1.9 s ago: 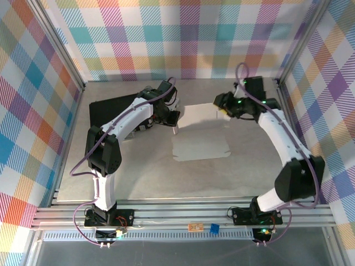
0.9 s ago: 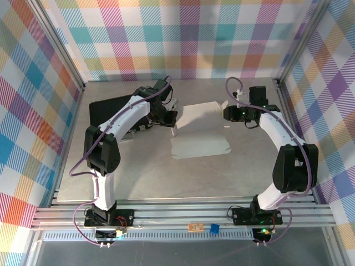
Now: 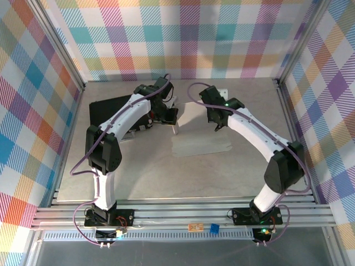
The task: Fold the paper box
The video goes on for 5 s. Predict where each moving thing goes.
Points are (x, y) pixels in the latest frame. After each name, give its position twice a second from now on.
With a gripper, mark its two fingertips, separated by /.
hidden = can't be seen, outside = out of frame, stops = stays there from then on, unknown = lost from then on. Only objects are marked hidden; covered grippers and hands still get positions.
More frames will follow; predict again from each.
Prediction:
white paper box: (201, 128) (200, 127) (199, 126) (197, 125) (196, 124) (196, 124) (196, 124) (196, 123) (196, 122) stops
robot's right gripper: (221, 113)/(221, 113) (213, 113)/(213, 113) (213, 89)/(221, 92) (235, 95)/(235, 98) (220, 102)/(220, 105) (216, 106)/(217, 108) (211, 111)/(216, 112) (211, 110)/(216, 110) (209, 111)/(213, 111) (208, 111)/(210, 110) (209, 110)/(209, 110)

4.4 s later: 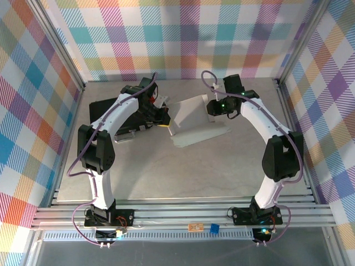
white paper box: (195, 121) (196, 120) (197, 119) (199, 118) (200, 117) (201, 117) (201, 119) (198, 121) (193, 122) (191, 124) (192, 129)
robot's left gripper: (170, 125)/(170, 125) (169, 125)/(169, 125) (171, 126)/(171, 126) (174, 126)/(174, 126) (174, 126)/(174, 126) (175, 125)/(175, 125) (177, 122)/(177, 122) (173, 121)/(173, 121) (169, 123)/(171, 123) (169, 130)/(172, 130) (164, 135)/(172, 134)
robot's right gripper: (208, 110)/(211, 110) (209, 110)/(209, 110) (212, 109)/(212, 109) (212, 109)/(212, 109) (213, 108)/(216, 107) (214, 105)/(215, 105) (219, 102)/(219, 102) (217, 105)/(218, 105) (214, 108)/(214, 108) (212, 118)/(212, 118) (211, 120)/(211, 120)

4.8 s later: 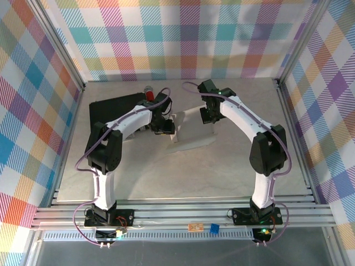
robot's left gripper: (166, 133)/(171, 133) (165, 132)/(172, 131) (169, 125)/(172, 125) (171, 128)/(171, 128) (170, 129)/(170, 129) (167, 129)/(167, 129) (165, 135)/(172, 136) (165, 133)/(170, 133) (169, 131)/(169, 131) (163, 129)/(163, 129) (160, 131)/(168, 132)

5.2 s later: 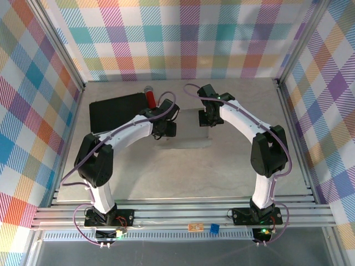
white paper box: (186, 129) (186, 130) (186, 129) (184, 128) (182, 129) (189, 133) (193, 133) (195, 132) (195, 133) (194, 135) (190, 138)
robot's left gripper: (160, 130)/(171, 131) (158, 132)/(167, 131) (163, 135)/(167, 135) (164, 131)/(164, 131) (157, 127)/(165, 128) (144, 115)/(156, 109) (159, 143)/(171, 130) (170, 147)/(178, 139) (166, 142)/(180, 126) (172, 140)/(179, 134) (170, 133)/(170, 133)
robot's right gripper: (207, 123)/(207, 123) (207, 123)/(207, 123) (207, 123)/(207, 123) (206, 122)/(206, 122) (206, 126)/(206, 126) (212, 139)/(212, 139) (213, 142)/(213, 142) (212, 143)/(212, 143) (211, 144)/(211, 144) (210, 146)/(210, 146) (203, 138)/(212, 148)

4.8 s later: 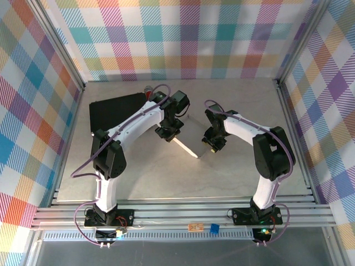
white paper box: (193, 136) (185, 140) (177, 143) (177, 142) (181, 144) (181, 143) (181, 142) (175, 140) (177, 136) (176, 133) (174, 132)
robot's left gripper: (171, 140)/(173, 138) (169, 124)/(169, 124) (168, 123)/(168, 123) (170, 129)/(170, 129) (175, 125)/(175, 125) (175, 124)/(175, 124) (174, 124)/(174, 124) (169, 113)/(178, 117) (138, 123)/(153, 123) (142, 132)/(155, 135) (146, 122)/(156, 124)
robot's right gripper: (206, 145)/(211, 149) (208, 112)/(216, 122) (206, 116)/(213, 116) (195, 126)/(199, 121) (190, 124)/(195, 118) (190, 118)/(191, 115) (189, 118)/(190, 117) (190, 118)/(190, 118) (193, 116)/(193, 116) stops

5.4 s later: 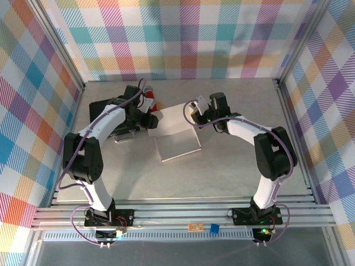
white paper box: (174, 132) (175, 132) (176, 131) (177, 129) (177, 131) (180, 136) (184, 139) (188, 141) (192, 139) stops
robot's left gripper: (147, 123)/(155, 125) (145, 126)/(150, 127) (150, 126)/(153, 126) (152, 124)/(152, 124) (155, 123)/(155, 123) (156, 131)/(156, 131) (161, 137)/(161, 137) (167, 139)/(167, 139) (170, 138)/(170, 138) (171, 137)/(172, 137) (173, 137)/(173, 137)
robot's right gripper: (192, 115)/(192, 115) (192, 115)/(192, 115) (193, 113)/(193, 113) (192, 114)/(192, 114) (193, 115)/(193, 115) (194, 118)/(194, 118) (196, 122)/(197, 122) (202, 127)/(206, 128) (211, 126)/(219, 130) (201, 123)/(205, 131) (198, 126)/(199, 129)

